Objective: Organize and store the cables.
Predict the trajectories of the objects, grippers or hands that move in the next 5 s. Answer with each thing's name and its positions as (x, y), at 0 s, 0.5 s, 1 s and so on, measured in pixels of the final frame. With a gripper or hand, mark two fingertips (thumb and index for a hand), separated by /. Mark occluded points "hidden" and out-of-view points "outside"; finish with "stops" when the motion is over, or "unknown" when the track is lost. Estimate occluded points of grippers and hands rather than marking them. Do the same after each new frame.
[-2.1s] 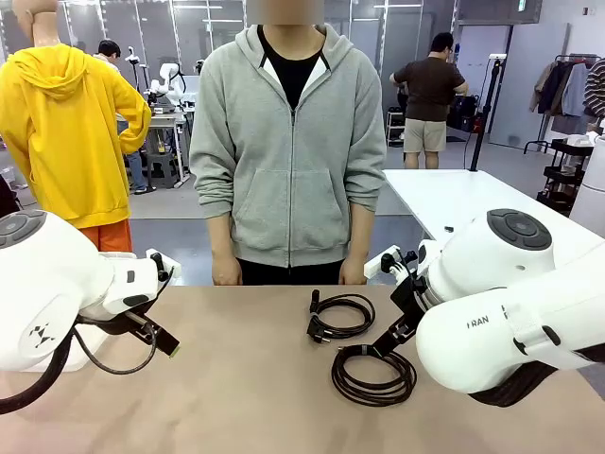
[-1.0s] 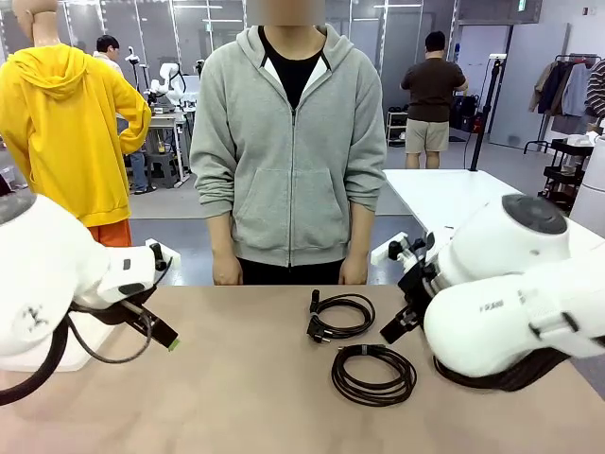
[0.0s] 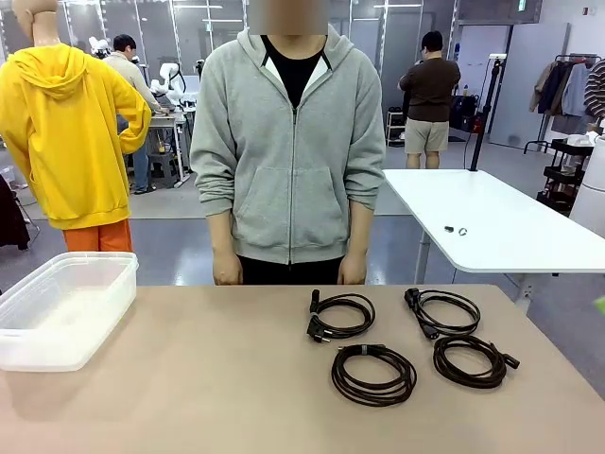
coiled black power cord: (443, 313) (443, 313) (443, 313) (443, 313) (440, 308) (400, 267) (364, 224) (363, 211) (393, 203) (410, 195) (425, 192)
hand on the left: (241, 285)/(234, 293) (250, 284)/(244, 292) (261, 281)/(255, 289) (272, 278)/(268, 285) (275, 278)/(271, 285) (317, 271)/(314, 280) (366, 213)/(371, 224) (384, 195)/(387, 205) (425, 207)/(423, 222) (443, 225)/(448, 228) (441, 195)/(448, 198)
hand on the right: (339, 283)/(345, 292) (347, 282)/(354, 290) (374, 293)/(388, 299) (406, 307)/(428, 311) (399, 305)/(421, 311) (384, 251)/(396, 255) (364, 201)/(373, 206) (370, 188)/(380, 194) (396, 183)/(406, 189) outside outside
robot's left gripper: outside outside outside outside outside outside outside outside outside outside (16, 273)/(5, 248)
robot's right gripper: outside/(599, 307) outside stops

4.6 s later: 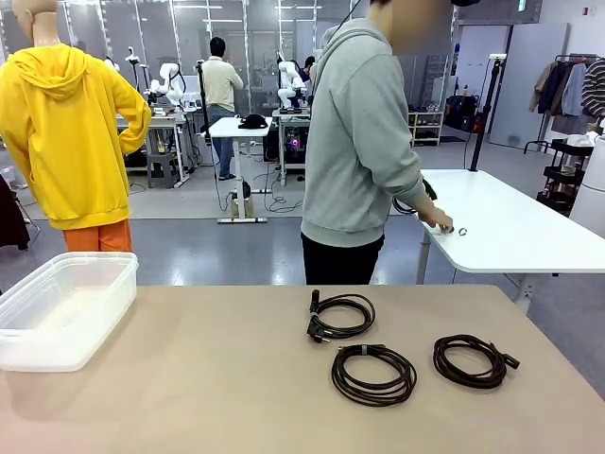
coiled black power cord: (412, 194) (428, 191) (423, 196) (402, 205) (385, 212) (390, 211) (397, 209) (394, 203) (389, 201) stops
hand on the left: (445, 229)/(452, 228) (440, 187)/(446, 191) (421, 173)/(427, 179) (393, 177)/(398, 184) (375, 179)/(379, 188) (392, 176)/(395, 185) (403, 175)/(404, 185) (408, 176)/(409, 187) (411, 176)/(414, 186) (408, 175)/(411, 186) (406, 177)/(407, 187)
hand on the right: outside (430, 166)/(440, 171) (417, 171)/(426, 177) (395, 180)/(404, 186) (380, 186)/(388, 193) (391, 183)/(398, 194) (399, 179)/(405, 190) (404, 175)/(409, 186) (408, 174)/(414, 184) (405, 173)/(411, 184) (403, 174)/(409, 184)
robot's left gripper: outside (51, 270)/(38, 246) (181, 259)/(155, 241) (207, 264)/(180, 245) (214, 268)/(185, 250) (304, 279)/(265, 274) (326, 282)/(286, 284) (326, 289)/(289, 295) (322, 300)/(287, 303) (326, 313)/(291, 312) (314, 316)/(307, 316)

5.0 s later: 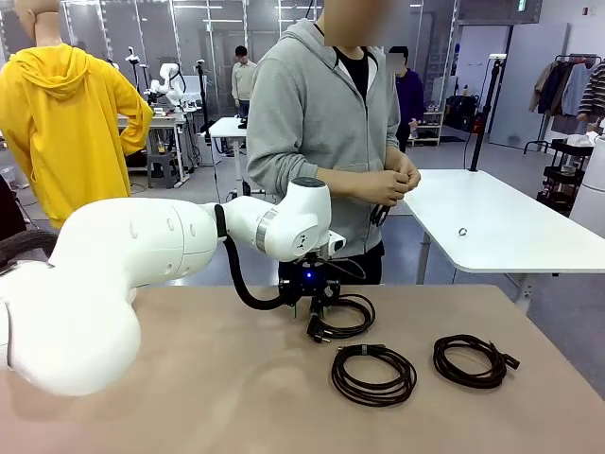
coiled black power cord: (341, 317) (342, 311) (343, 303) (341, 260) (340, 265) (324, 261) (224, 251) (133, 245) (85, 255) (78, 259) (64, 270)
coiled black power cord: (386, 200) (389, 199) (392, 199) (392, 198) (387, 195) (386, 192) (385, 194) (384, 195) (386, 196) (389, 205) (397, 208)
hand on the left: (406, 177)/(407, 187) (405, 177)/(407, 188) (404, 175)/(405, 186) (400, 167)/(404, 177) (398, 166)/(403, 175) (401, 167)/(406, 177) (404, 173)/(410, 183) (407, 176)/(412, 186) (404, 176)/(408, 185) (404, 190)/(404, 200) (411, 194)/(411, 205)
hand on the right: (403, 174)/(409, 184) (401, 172)/(408, 183) (399, 169)/(407, 181) (401, 167)/(406, 179) (401, 167)/(405, 182) (406, 168)/(409, 181) (406, 171)/(412, 183) (406, 173)/(414, 185) (407, 175)/(413, 187) (405, 186)/(410, 198) (408, 196)/(410, 211)
robot's left gripper: (314, 316)/(307, 316) (314, 318)/(311, 318) (320, 310)/(313, 310) (316, 255)/(308, 255) (314, 256)/(306, 256) (299, 250)/(292, 250) (206, 218)/(200, 216) (109, 238)/(103, 237) (71, 246)/(64, 246) (71, 248)/(65, 247) (47, 261)/(41, 260)

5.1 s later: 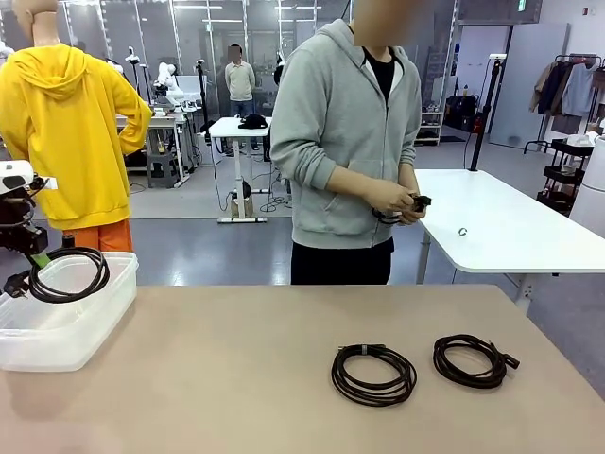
coiled black power cord: (60, 272) (73, 293) (72, 311) stops
coiled black power cord: (400, 208) (422, 205) (380, 236) (357, 260) (340, 298) (333, 315) stops
thick black cable coil: (473, 361) (473, 361) (473, 361) (473, 361) (473, 361) (473, 361) (473, 361) (473, 361) (473, 361) (469, 358) (452, 331)
hand on the left: (413, 194)/(414, 205) (414, 200)/(413, 210) (375, 228)/(375, 237) (358, 250)/(358, 258) (342, 290)/(346, 306) (342, 304)/(349, 322) (356, 258)/(351, 268) (311, 283)/(304, 293) (301, 264)/(296, 273) (297, 238)/(293, 248) (289, 247)/(285, 255)
hand on the right: (409, 198)/(410, 214) (423, 199)/(435, 203) (405, 227)/(406, 236) (390, 252)/(392, 260) (387, 253)/(387, 261) (382, 253)/(385, 261) (389, 257)/(391, 266) (410, 269)/(415, 278) (461, 295)/(478, 304) (473, 342)/(505, 351) (464, 329)/(489, 338)
robot's left gripper: (46, 264)/(40, 263) (61, 288)/(55, 287) (68, 292)/(44, 287) (66, 285)/(38, 280) (68, 283)/(39, 278) (68, 284)/(38, 279) (71, 277)/(42, 272) (73, 240)/(47, 230) (44, 291)/(30, 270) (29, 307)/(18, 282) (31, 307)/(20, 282)

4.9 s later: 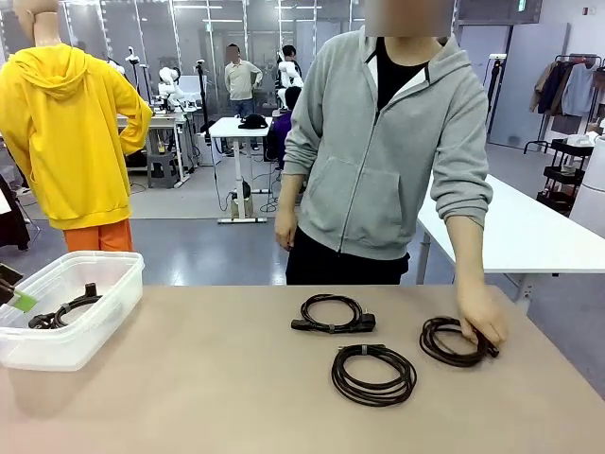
thick black cable coil: (457, 342) (425, 268) (374, 195) (334, 170) (354, 168) (393, 178) hidden hidden hidden hidden (344, 179)
hand on the left: (292, 242)/(288, 251) (279, 257)/(276, 264) (295, 229)/(291, 238) (344, 169)/(336, 180) (364, 167)/(356, 175) (407, 169)/(399, 178) (420, 166)/(417, 177) outside outside (362, 169)/(357, 178) (343, 169)/(331, 179)
hand on the right: (470, 338)/(493, 345) (436, 271)/(455, 282) (386, 194)/(395, 207) (343, 165)/(350, 178) (363, 161)/(368, 172) (406, 171)/(414, 183) outside (458, 222)/(466, 226) outside (381, 149)/(385, 157) (347, 161)/(345, 169)
robot's right gripper: outside outside outside (523, 237)/(532, 277) (408, 281)/(422, 322) (408, 280)/(422, 322) (392, 291)/(400, 328) (353, 292)/(352, 319) (345, 307)/(344, 331) (337, 313)/(337, 338) (332, 318)/(332, 342)

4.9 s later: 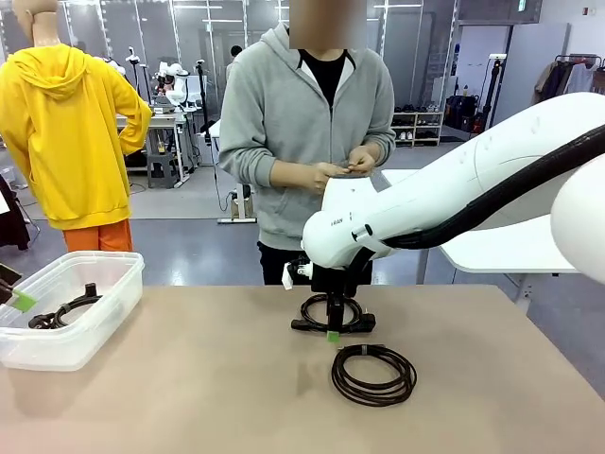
coiled black power cord: (333, 315) (333, 315) (333, 317) (332, 317) (321, 310) (275, 314) (250, 325) (246, 334) stops
thick black cable coil: (348, 177) (327, 189) (323, 190) (333, 184) hidden hidden (355, 186) (355, 185) (355, 184) hidden (356, 187)
hand on the left: (348, 170)/(335, 180) (323, 166)/(315, 176) (319, 164)/(313, 173) (328, 159)/(324, 169) (331, 155)/(328, 166) (347, 160)/(341, 170) (358, 166)/(348, 176) (361, 167)/(352, 177) (357, 166)/(354, 174) (354, 164)/(347, 174) outside
hand on the right: (352, 162)/(350, 169) (330, 159)/(327, 166) (325, 156)/(321, 163) (334, 155)/(330, 164) (351, 152)/(348, 164) outside (367, 164)/(371, 172) (364, 164)/(368, 172) (359, 166)/(363, 172) (357, 163)/(363, 170) outside
robot's left gripper: (30, 307)/(19, 282) (30, 307)/(19, 282) (29, 307)/(19, 282) (29, 307)/(19, 282) (29, 307)/(19, 282) (29, 307)/(19, 282) (29, 307)/(19, 282) (29, 307)/(19, 282) (29, 307)/(19, 282) (21, 299)/(11, 271) (38, 276)/(35, 235)
robot's right gripper: (333, 319)/(332, 343) (332, 326)/(331, 344) (333, 334)/(333, 343) (332, 331)/(332, 335) (323, 315)/(323, 319) (276, 309)/(275, 314) (245, 334)/(244, 338) (246, 352)/(245, 357) (247, 337)/(244, 355) (252, 317)/(248, 336) (296, 265)/(290, 281)

